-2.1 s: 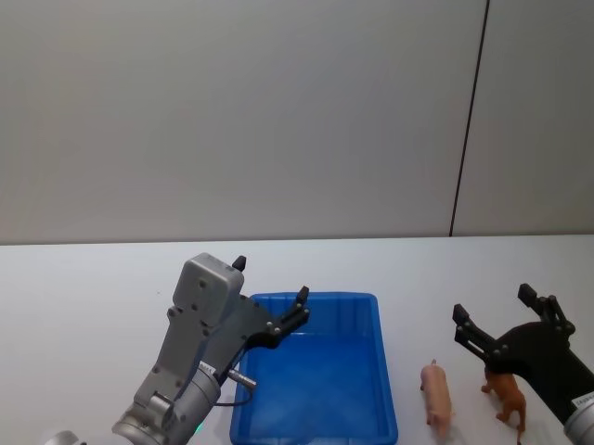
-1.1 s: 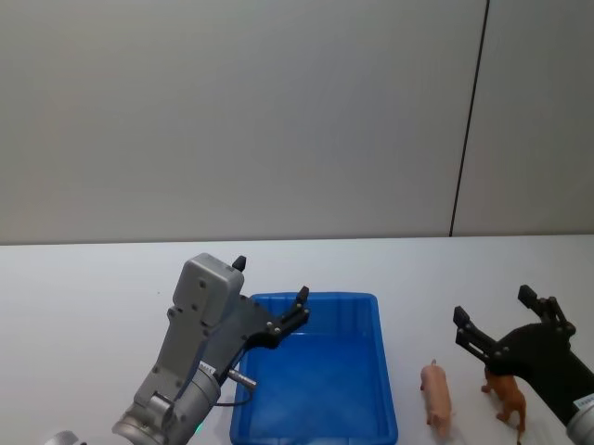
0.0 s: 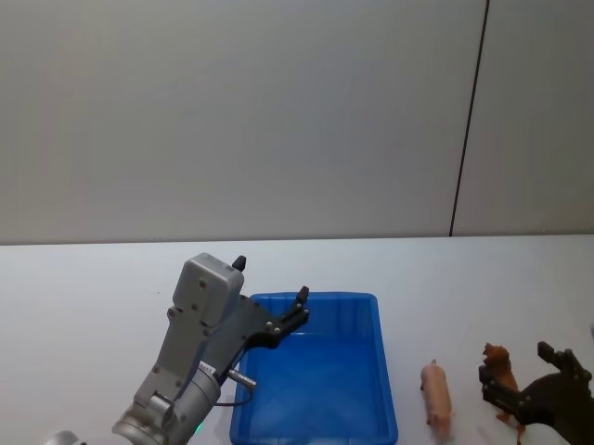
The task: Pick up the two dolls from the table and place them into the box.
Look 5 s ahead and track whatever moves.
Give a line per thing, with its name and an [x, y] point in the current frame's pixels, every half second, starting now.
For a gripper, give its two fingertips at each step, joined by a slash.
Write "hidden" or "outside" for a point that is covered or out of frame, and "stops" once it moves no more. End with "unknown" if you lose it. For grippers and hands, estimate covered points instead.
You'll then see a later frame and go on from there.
brown toy lion: [503, 385] [503, 385] [503, 385] [487, 355] [471, 325] [414, 317] [338, 337] [300, 401] stops
robot's right gripper: [482, 372]/[537, 348] [483, 388]/[537, 369] [486, 398]/[524, 386] [504, 389]/[520, 384] [483, 343]/[499, 337] [417, 314]/[433, 306] [342, 333]/[361, 319] [327, 344]/[369, 311] [378, 344]/[427, 310] [414, 368]/[466, 338] [423, 403]/[474, 377]

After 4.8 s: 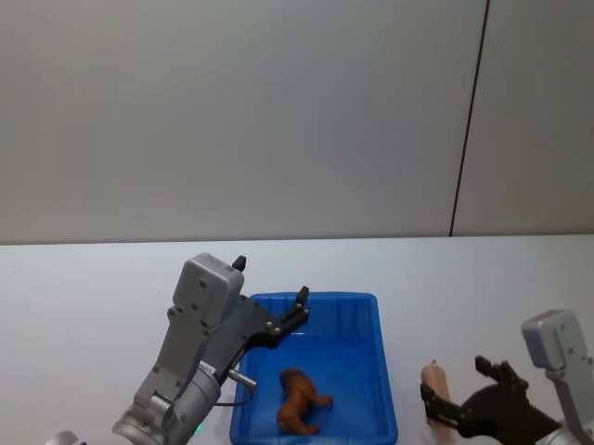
brown toy lion: [300, 401] [300, 401] [300, 401] [300, 401] [300, 401] [293, 403] [282, 404] stops
pink toy pig: [436, 399] [437, 397] [438, 390] [442, 366] [419, 324] [361, 346] [333, 372] stops
robot's left gripper: [241, 261]/[300, 290] [241, 261]/[300, 290] [241, 261]/[300, 290] [241, 261]/[300, 290] [241, 261]/[300, 290] [241, 261]/[300, 290] [241, 261]/[300, 290] [241, 261]/[300, 290] [241, 261]/[300, 290] [228, 266]/[286, 296] [174, 299]/[234, 326]
robot's right gripper: [423, 390]/[475, 363] [417, 415]/[467, 391] [423, 409]/[453, 396] [439, 385]/[458, 378] [419, 338]/[438, 328] [357, 322]/[378, 309] [322, 338]/[364, 309] [353, 336]/[401, 302] [393, 332]/[444, 301] [410, 332]/[461, 302] [415, 331]/[467, 302]

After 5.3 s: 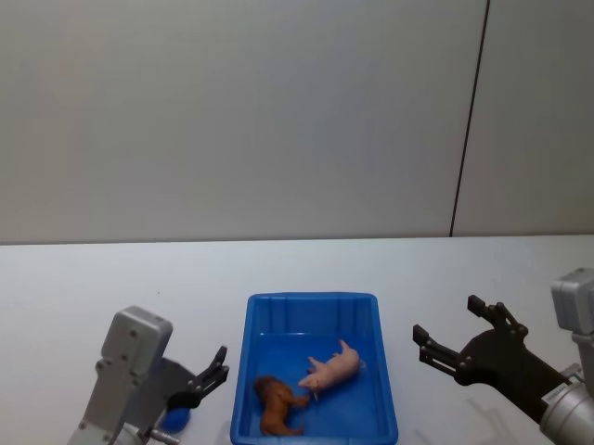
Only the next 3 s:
blue toy figure: [172, 408] [172, 408] [172, 408] [169, 403] [169, 371] [208, 326] [253, 312]
robot's left gripper: [158, 327]/[218, 352] [147, 365]/[205, 386] [141, 385]/[197, 404] [151, 395]/[186, 409] [151, 366]/[176, 377] [196, 311]/[216, 323] [272, 301]/[298, 319]

